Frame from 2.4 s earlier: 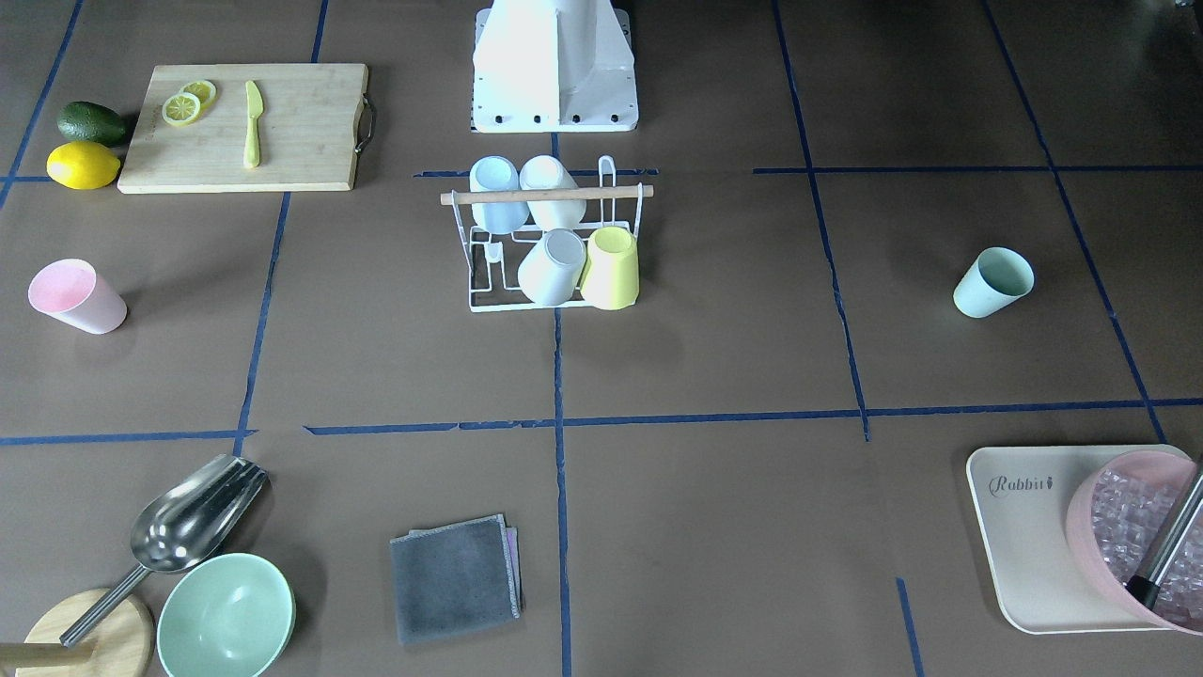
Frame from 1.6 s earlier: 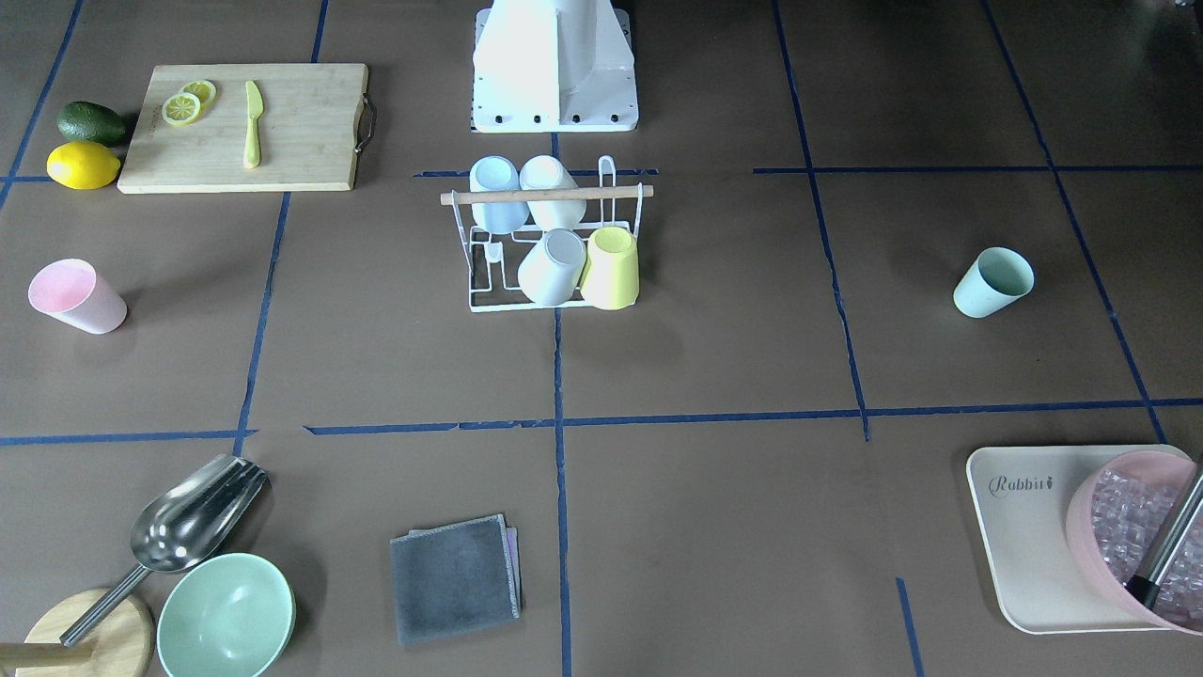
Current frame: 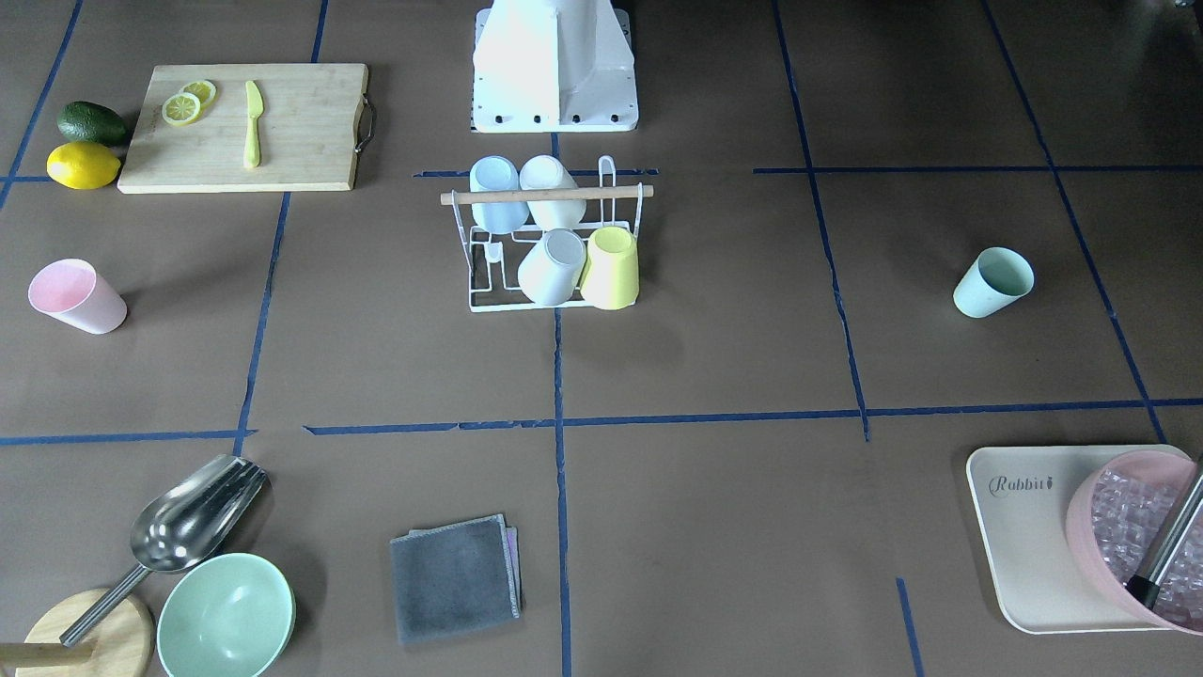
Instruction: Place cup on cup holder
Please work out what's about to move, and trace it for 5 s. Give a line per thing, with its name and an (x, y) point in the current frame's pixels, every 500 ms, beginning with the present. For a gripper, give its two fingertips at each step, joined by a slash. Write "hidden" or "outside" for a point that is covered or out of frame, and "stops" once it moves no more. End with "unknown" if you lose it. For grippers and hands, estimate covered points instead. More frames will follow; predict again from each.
robot's left gripper: outside outside/(1149, 264) (1157, 290)/(1072, 268) (1104, 300)/(1025, 279) (1017, 308)/(950, 287) (994, 308)/(930, 287) (1016, 314)/(949, 292) (1024, 312)/(958, 292) (1015, 304)/(950, 286) (1013, 286)/(949, 273) (1017, 277)/(953, 265)
robot's right gripper: outside (54, 282)/outside (143, 278)/(65, 306) (151, 279)/(87, 321) (146, 278)/(93, 328) (127, 276)/(77, 328) (126, 274)/(78, 326) (122, 272)/(76, 324) (114, 266)/(69, 319) (102, 264)/(55, 317) (93, 268)/(53, 312)

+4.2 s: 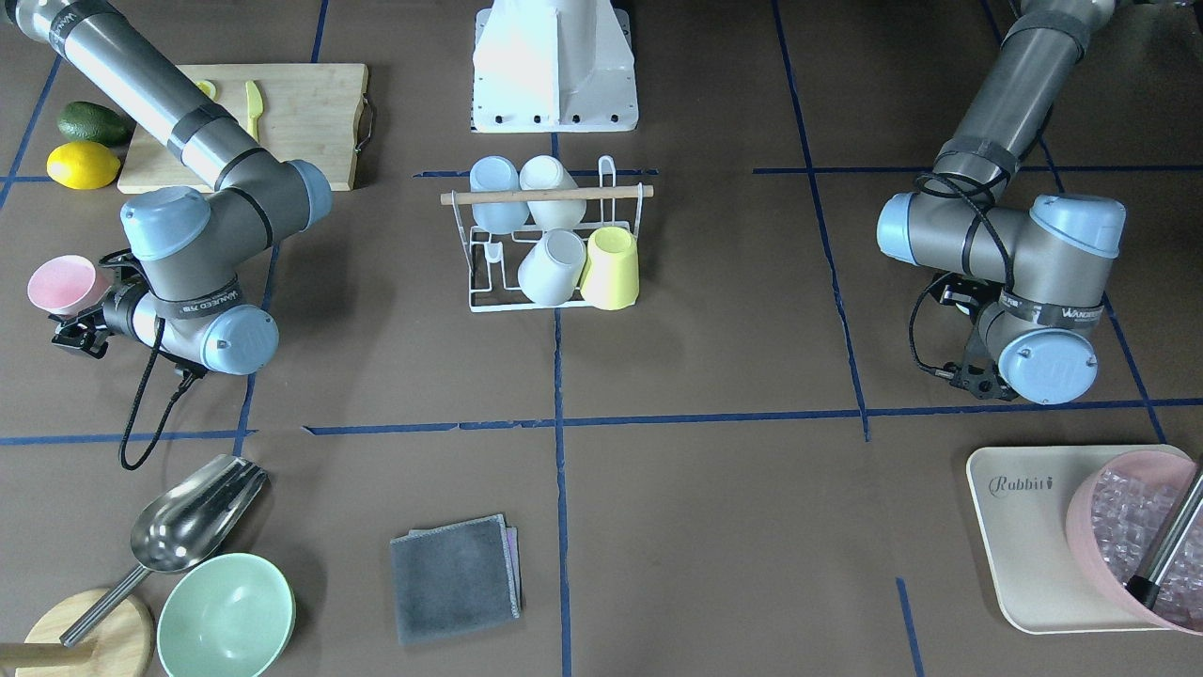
pink cup: (75, 293) (76, 293) (77, 293) (95, 298) (194, 321) (275, 348) (337, 375) (390, 332) (443, 290) (476, 247) (493, 224)
mint green cup: hidden hidden hidden (981, 280) (956, 276) (937, 279) (918, 285) (823, 251) (728, 217) (693, 163) (661, 121)
robot's left gripper: (1012, 296)/(948, 280) (1016, 280)/(951, 268) (1014, 274)/(955, 264) (1004, 264)/(958, 254) (992, 262)/(942, 245) (948, 294)/(898, 266) (944, 309)/(894, 272) (875, 313)/(825, 271) (744, 268)/(703, 222) (681, 209)/(644, 166) (665, 152)/(634, 111)
robot's right gripper: (108, 265)/(63, 318) (101, 264)/(54, 317) (87, 272)/(49, 312) (110, 275)/(68, 313) (201, 287)/(159, 326) (300, 317)/(264, 362) (352, 352)/(325, 401) (418, 323)/(396, 374) (466, 274)/(448, 325) (498, 228)/(482, 279) (512, 209)/(499, 258)

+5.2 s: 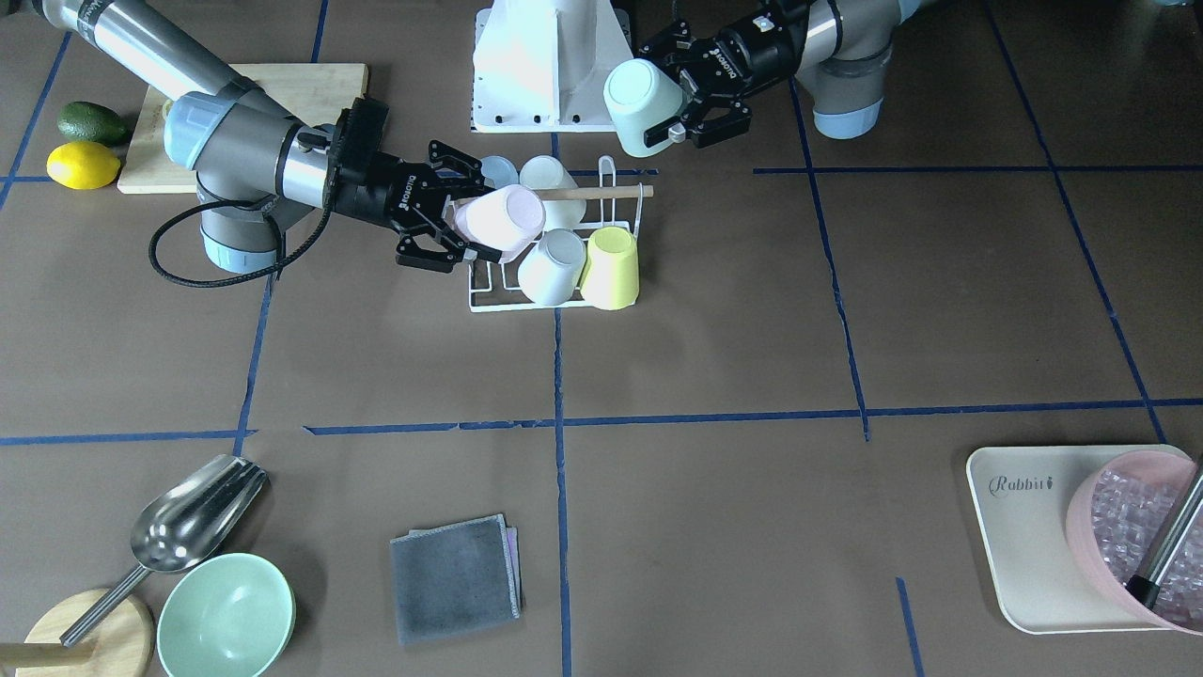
pink cup: (498, 218) (493, 222) (489, 226) (490, 258) (492, 268) stops
mint green cup: (645, 105) (632, 122) (620, 138) (619, 148) (614, 162) (610, 173) stops
robot's left gripper: (637, 143)/(609, 102) (619, 152)/(593, 111) (613, 171)/(588, 131) (613, 182)/(588, 143) (613, 185)/(587, 146) (623, 187)/(588, 132) (627, 159)/(590, 104) (659, 149)/(612, 95) (698, 193)/(639, 146) (787, 283)/(720, 236) (989, 285)/(900, 255)
robot's right gripper: (516, 206)/(503, 255) (516, 206)/(503, 255) (508, 212)/(494, 261) (502, 205)/(482, 272) (504, 194)/(481, 266) (476, 213)/(432, 289) (215, 285)/(138, 332) outside outside outside outside

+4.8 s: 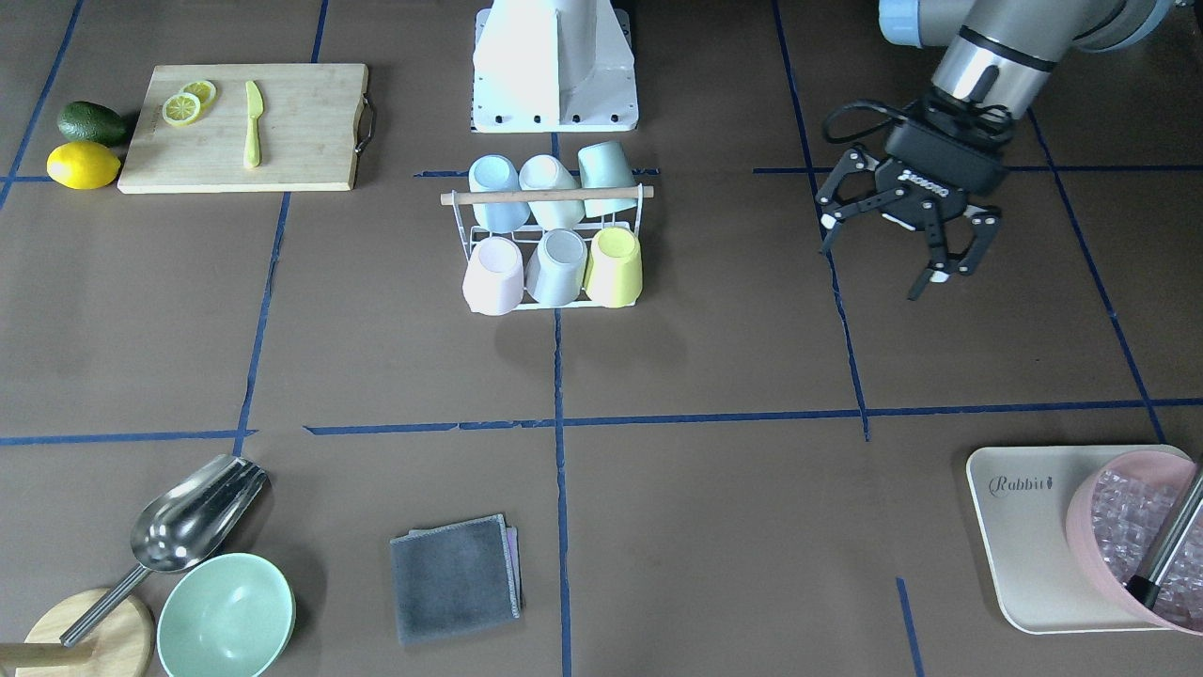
robot's left gripper: (898, 298)/(819, 257) (1075, 247)/(980, 233) (1129, 212)/(1040, 213) (1150, 222)/(1075, 223) outside/(1161, 252) outside outside outside stops

